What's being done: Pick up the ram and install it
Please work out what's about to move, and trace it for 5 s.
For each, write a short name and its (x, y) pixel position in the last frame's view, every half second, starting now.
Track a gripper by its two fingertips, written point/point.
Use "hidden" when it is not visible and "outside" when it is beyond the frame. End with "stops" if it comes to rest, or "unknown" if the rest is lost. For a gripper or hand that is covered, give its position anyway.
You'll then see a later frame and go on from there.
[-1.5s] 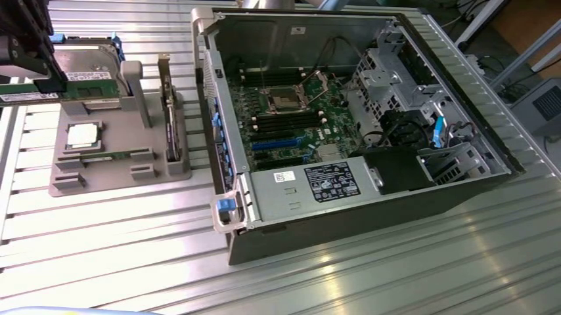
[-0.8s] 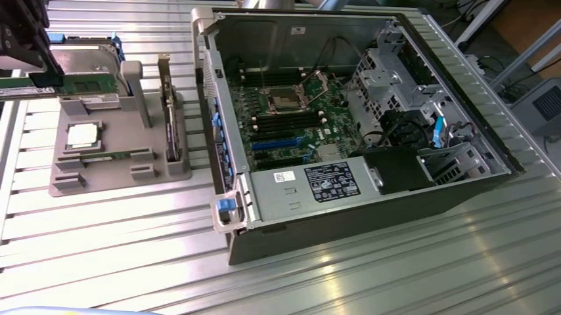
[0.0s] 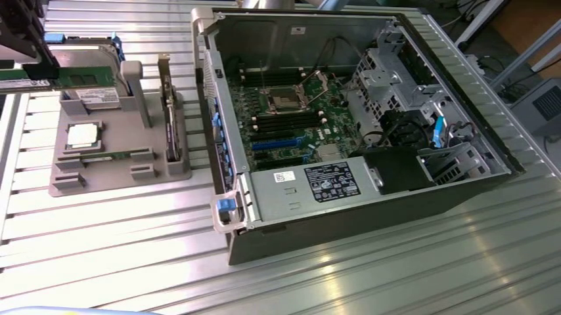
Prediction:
green RAM stick: (42, 80) (44, 78) (47, 76) (54, 76) (62, 75) (71, 75) (76, 75) (82, 75) (89, 75) (97, 75) (105, 75)
black robot gripper: (44, 79)/(45, 74) (47, 77)/(47, 73) (49, 76)/(50, 71) (59, 75)/(60, 70) (71, 74)/(71, 70) (80, 73)/(81, 69) (87, 73)/(88, 69) (94, 73)/(95, 69) (102, 73)/(103, 69) (110, 73)/(111, 69) (118, 73)/(119, 69)

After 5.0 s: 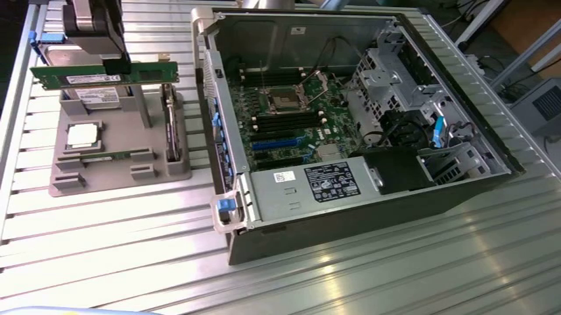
green RAM stick: (105, 75) (110, 75) (115, 75) (121, 75) (129, 76) (135, 76) (140, 76) (144, 76) (150, 76) (156, 77) (163, 77)
black robot gripper: (118, 73)/(119, 69) (123, 73)/(124, 69) (128, 73)/(129, 69) (134, 74)/(135, 69) (141, 74)/(142, 70) (147, 74)/(148, 70) (152, 74)/(153, 70) (157, 74)/(158, 70) (162, 74)/(163, 70) (169, 74)/(170, 70) (175, 74)/(176, 70)

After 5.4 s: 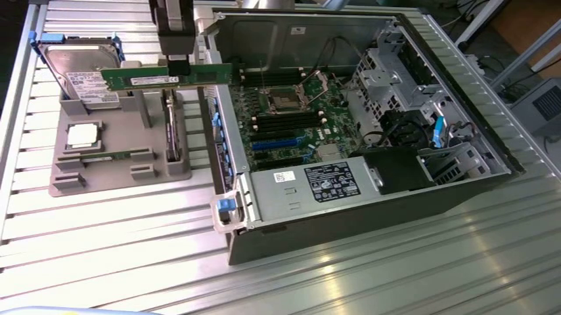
green RAM stick: (167, 77) (174, 76) (183, 76) (195, 76) (203, 76) (212, 76) (220, 76) (228, 76) (236, 76) (243, 76) (250, 76)
black robot gripper: (180, 74)/(181, 70) (187, 74)/(187, 70) (196, 74)/(196, 70) (207, 74)/(207, 70) (216, 74)/(216, 70) (224, 74)/(224, 69) (233, 74)/(233, 69) (241, 73)/(241, 69) (249, 73)/(249, 69) (256, 73)/(256, 69) (263, 73)/(263, 69)

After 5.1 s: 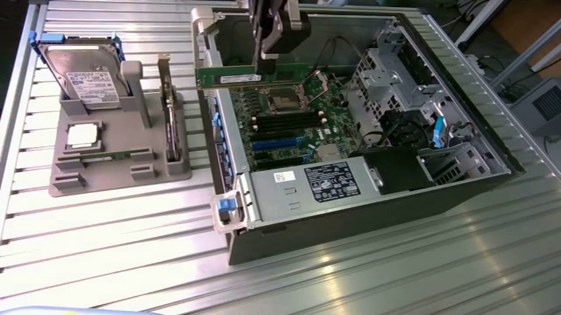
green RAM stick: (252, 76) (258, 76) (265, 76) (271, 76) (277, 76) (284, 76) (291, 76) (297, 76) (302, 76) (308, 76) (314, 76)
black robot gripper: (265, 73)/(265, 69) (271, 73)/(271, 69) (277, 73)/(277, 69) (283, 73)/(283, 69) (290, 73)/(290, 69) (297, 73)/(297, 69) (304, 73)/(303, 69) (310, 73)/(309, 69) (315, 74)/(314, 70) (322, 74)/(321, 70) (328, 74)/(327, 70)

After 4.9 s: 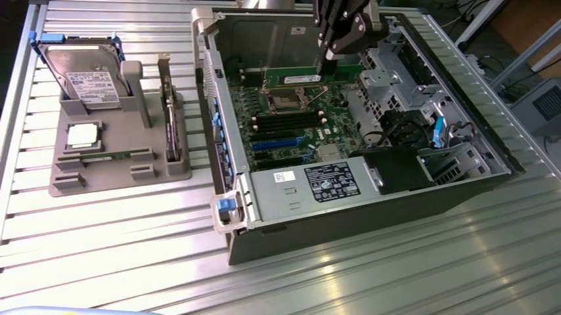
green RAM stick: (313, 76) (319, 77) (325, 77) (332, 77) (338, 78) (343, 77) (347, 75) (351, 74) (354, 72) (353, 67) (350, 57)
black robot gripper: (327, 74)/(326, 70) (333, 74)/(332, 70) (339, 75)/(338, 70) (345, 75)/(344, 71) (351, 75)/(350, 71) (356, 74)/(355, 70) (360, 73)/(358, 69) (364, 72)/(362, 67) (368, 71)/(366, 66) (366, 66)/(365, 61) (362, 56)/(360, 52)

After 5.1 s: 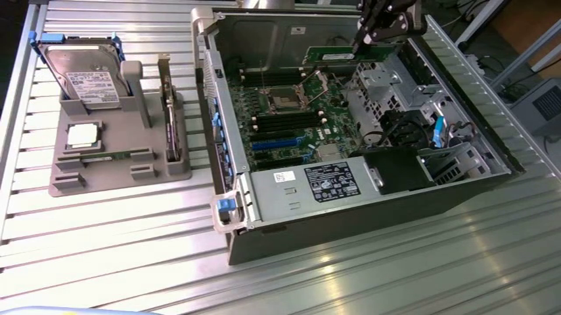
green RAM stick: (349, 55) (349, 52) (353, 49) (360, 46) (365, 44) (361, 46) (357, 49) (353, 51) (351, 54) (348, 57) (346, 60)
black robot gripper: (361, 54)/(359, 50) (362, 52)/(360, 48) (365, 49)/(363, 45) (373, 46)/(371, 42) (378, 44)/(376, 40) (373, 46)/(371, 42) (368, 48)/(367, 44) (364, 50)/(362, 45) (362, 53)/(360, 49) (360, 56)/(358, 52) (358, 60)/(356, 55)

